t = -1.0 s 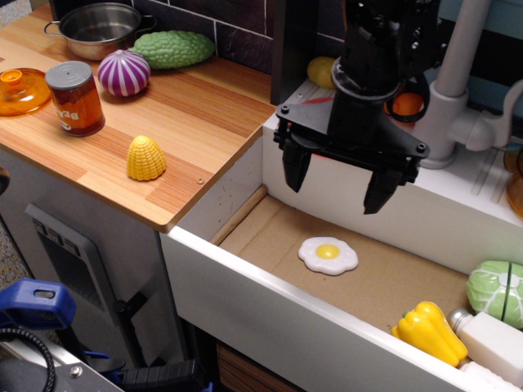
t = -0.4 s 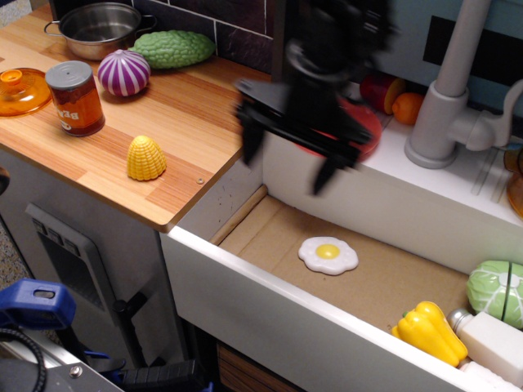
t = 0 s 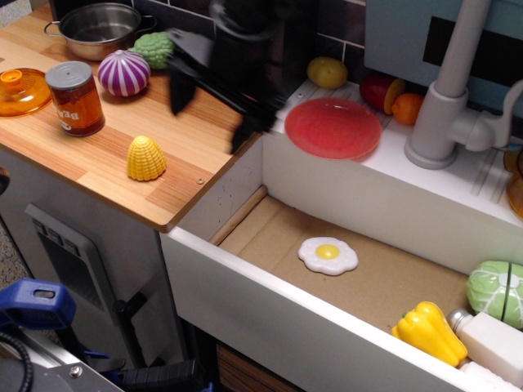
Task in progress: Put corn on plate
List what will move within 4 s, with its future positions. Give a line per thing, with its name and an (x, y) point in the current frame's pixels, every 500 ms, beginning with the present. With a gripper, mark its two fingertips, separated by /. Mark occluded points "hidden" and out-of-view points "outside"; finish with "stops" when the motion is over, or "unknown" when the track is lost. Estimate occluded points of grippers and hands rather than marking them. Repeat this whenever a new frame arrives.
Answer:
yellow toy corn: (146, 158) (146, 158) (146, 158) (145, 158) (145, 157) (220, 127) (296, 98) (320, 107) (325, 119)
black robot gripper: (175, 115)/(232, 153) (122, 114)/(174, 149) (114, 134)/(159, 167) (120, 148)/(156, 173) (125, 155)/(155, 175) (202, 124)/(231, 147) (279, 92)/(307, 118) (301, 92)/(335, 122) (302, 89)/(343, 125)

